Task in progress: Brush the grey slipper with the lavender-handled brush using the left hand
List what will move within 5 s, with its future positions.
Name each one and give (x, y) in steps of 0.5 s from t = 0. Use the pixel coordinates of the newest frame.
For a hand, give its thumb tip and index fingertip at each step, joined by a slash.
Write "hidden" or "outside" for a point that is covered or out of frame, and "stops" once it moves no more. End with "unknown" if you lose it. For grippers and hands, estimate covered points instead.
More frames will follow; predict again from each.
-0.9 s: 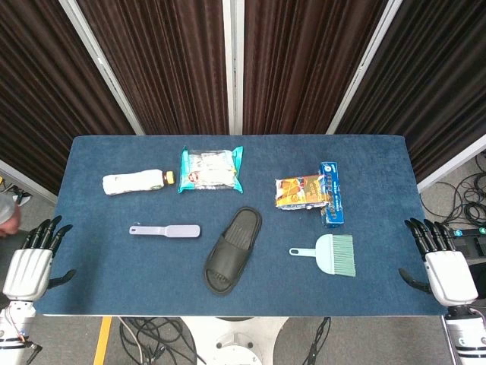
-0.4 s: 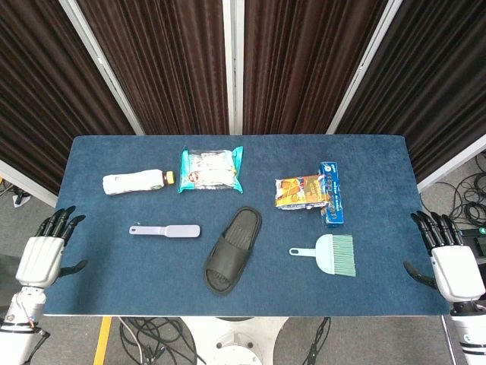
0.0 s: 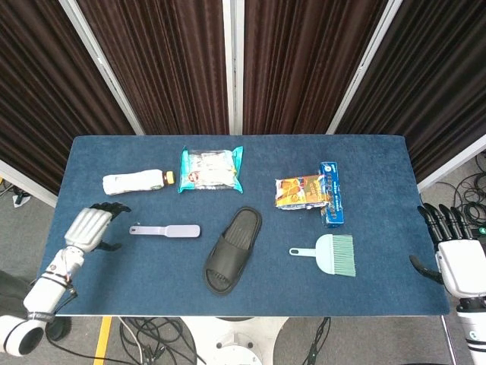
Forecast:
lavender-handled brush: (165, 230) (165, 230) (166, 231) (167, 233) (169, 235) (170, 222) (168, 220) (181, 256) (192, 256) (195, 255) (201, 251)
left robot hand: (121, 246)/(131, 210) (145, 245)/(156, 219) (151, 249)/(158, 226) (153, 254)/(160, 230) (159, 253)/(161, 235) (165, 233)/(159, 223) (168, 229)/(163, 217) (173, 263)/(176, 249) (185, 263)/(188, 249) (188, 260)/(192, 248) (193, 255)/(198, 244)
right robot hand: (411, 256)/(418, 207) (410, 259)/(418, 209) (407, 261)/(415, 211) (407, 261)/(415, 212) (409, 262)/(416, 213) (405, 262)/(412, 212) (353, 259)/(341, 214) (277, 244)/(246, 215) (248, 240)/(223, 219) (245, 239)/(224, 218) (246, 237)/(225, 215)

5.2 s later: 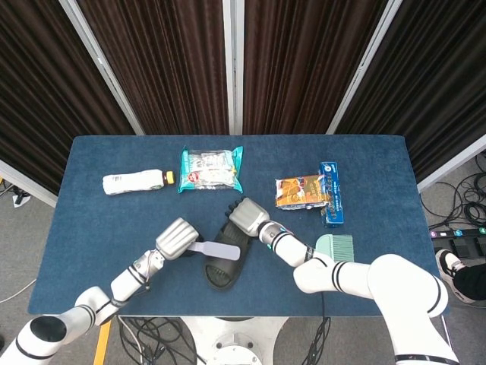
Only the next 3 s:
lavender-handled brush: (204, 248) (201, 265) (201, 246) (201, 265) (198, 250) (196, 259) (180, 245)
left robot hand: (196, 252)/(201, 241) (192, 268)/(198, 256) (193, 251)/(198, 239) (192, 268)/(199, 258) (190, 256)/(196, 244) (189, 263)/(194, 252) (173, 252)/(177, 239)
right robot hand: (247, 236)/(226, 214) (246, 235)/(225, 213) (246, 236)/(225, 214) (246, 236)/(225, 214) (246, 236)/(225, 213) (247, 236)/(226, 214) (258, 234)/(229, 205)

